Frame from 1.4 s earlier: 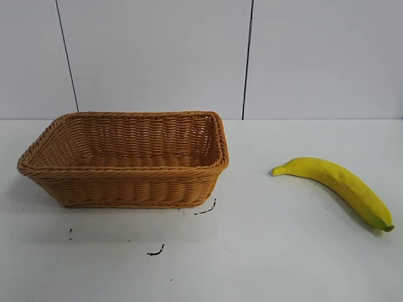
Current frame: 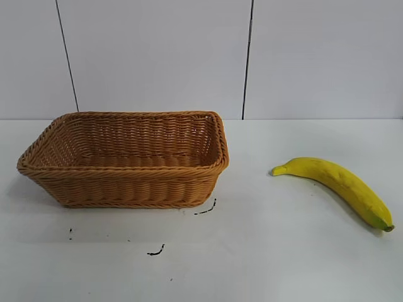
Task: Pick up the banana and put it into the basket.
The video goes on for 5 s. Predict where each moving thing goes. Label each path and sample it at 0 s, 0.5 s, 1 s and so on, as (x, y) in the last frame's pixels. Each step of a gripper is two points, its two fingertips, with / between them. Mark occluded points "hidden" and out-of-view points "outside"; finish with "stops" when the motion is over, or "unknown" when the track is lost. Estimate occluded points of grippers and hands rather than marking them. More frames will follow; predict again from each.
yellow banana: (343, 184) (343, 184) (343, 184) (343, 180) (343, 161) (344, 141) (315, 105) (242, 46) (167, 74) (118, 104) (116, 125)
black robot gripper: outside (383, 112)/(398, 97) (327, 150)/(373, 137) (319, 185)/(360, 171) (324, 167)/(360, 154) (329, 150)/(360, 137) (304, 116)/(330, 103) (235, 58)/(256, 46) (158, 87)/(178, 76) (108, 117)/(127, 107) (106, 139)/(127, 128)

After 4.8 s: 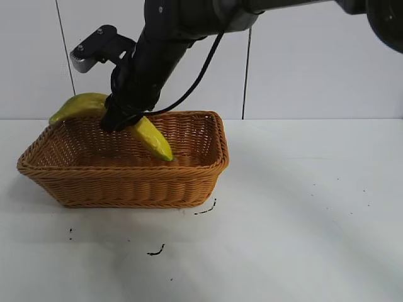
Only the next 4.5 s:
yellow banana: (117, 119) (118, 135) (125, 152) stops
black robot gripper: (107, 131)/(127, 121) (104, 144)/(124, 134) (99, 120)/(114, 115) (114, 57)/(134, 50) (186, 54)/(221, 49) (258, 51)/(308, 48) (319, 49)/(380, 47) outside outside outside

